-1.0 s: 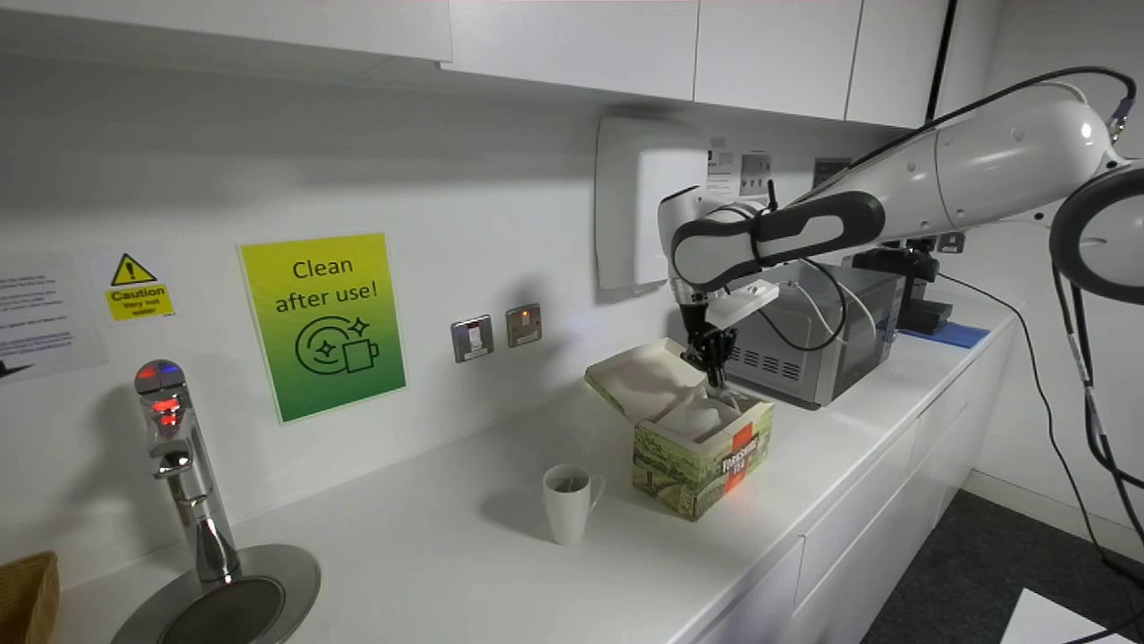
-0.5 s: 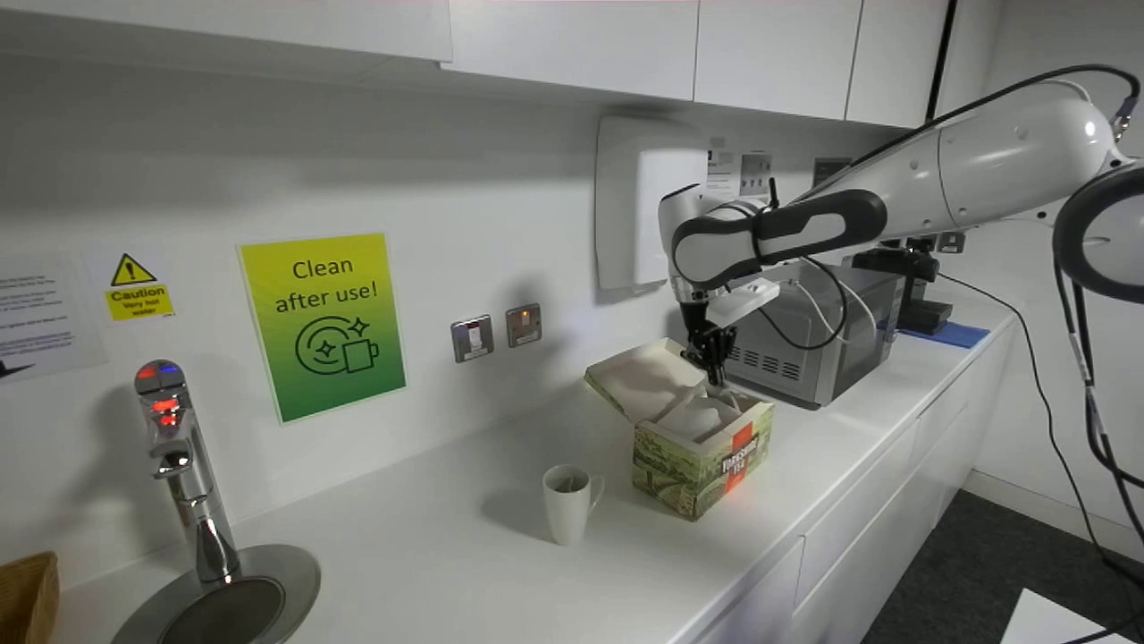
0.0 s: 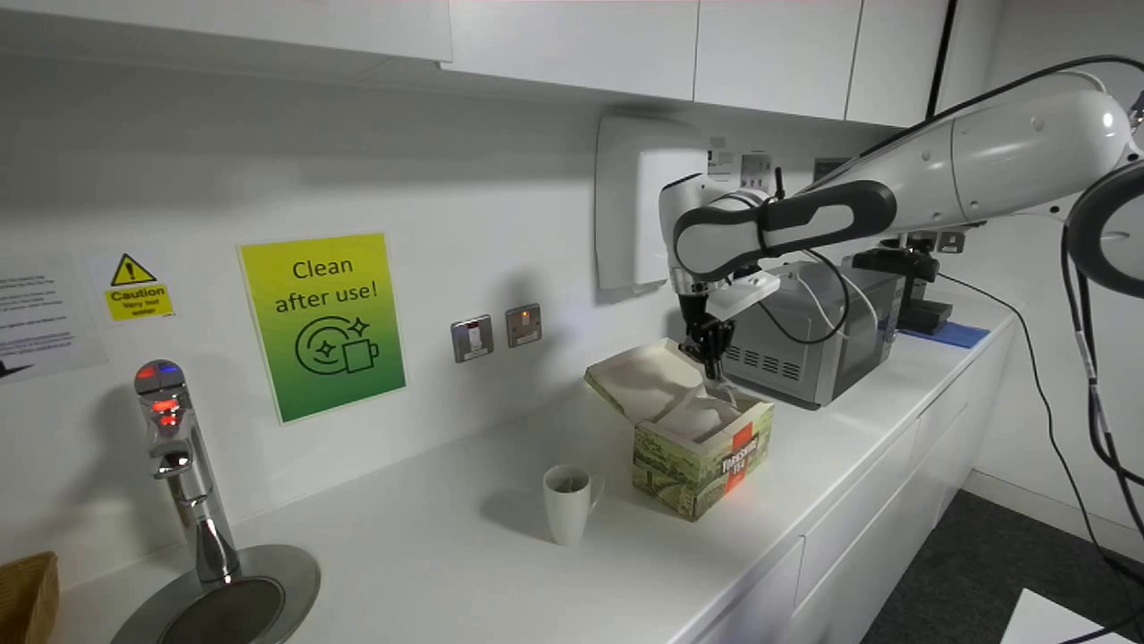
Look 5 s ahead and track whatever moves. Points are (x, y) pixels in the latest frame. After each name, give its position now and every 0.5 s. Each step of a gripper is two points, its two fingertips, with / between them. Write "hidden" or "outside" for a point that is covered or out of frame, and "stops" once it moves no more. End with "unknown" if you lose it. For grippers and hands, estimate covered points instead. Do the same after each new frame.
tea bag: (719, 390) (686, 399) (650, 411) (617, 425) (588, 443) (576, 450) (572, 463) (569, 476) stops
gripper: (716, 377)/(714, 378) (682, 385)/(681, 387) (644, 398)/(643, 400) (615, 414)/(614, 416) (584, 430)/(584, 432) (573, 435)/(572, 437) (567, 448)/(566, 450) (563, 465)/(562, 467) (565, 468)/(564, 470) stops

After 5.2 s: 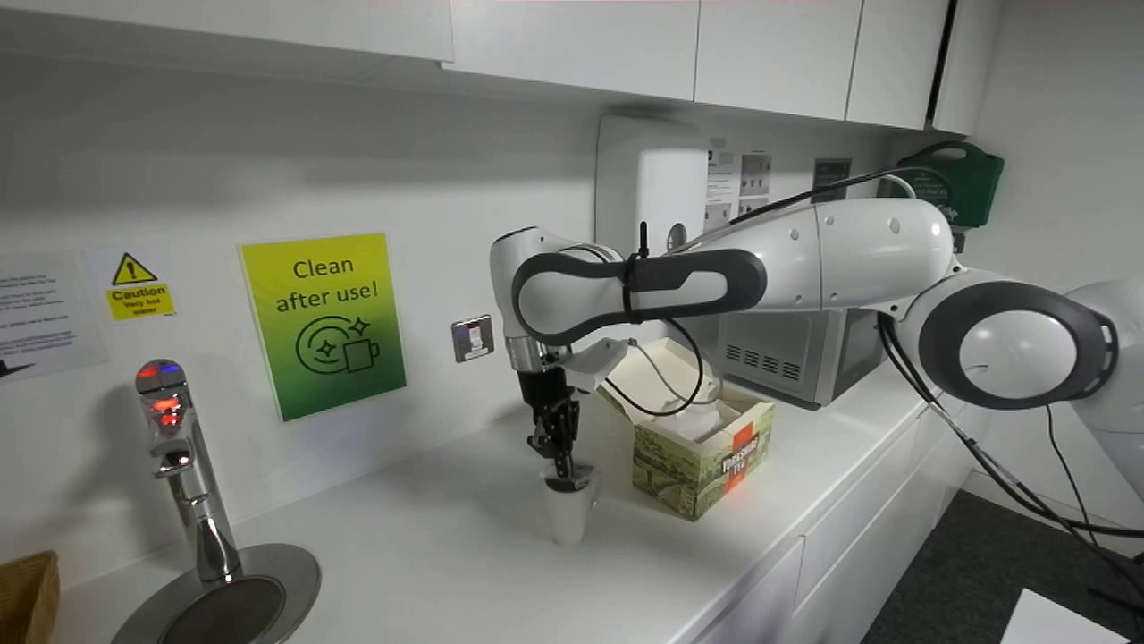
gripper: (568, 475)/(567, 477) (569, 476)/(568, 478) (570, 484)/(569, 485) (571, 488)/(570, 490) (574, 483)/(565, 496) (569, 490)/(568, 491) (569, 480)/(567, 483) (569, 468)/(564, 477) (567, 461)/(562, 471) (577, 401)/(575, 404) (652, 388)/(640, 407)

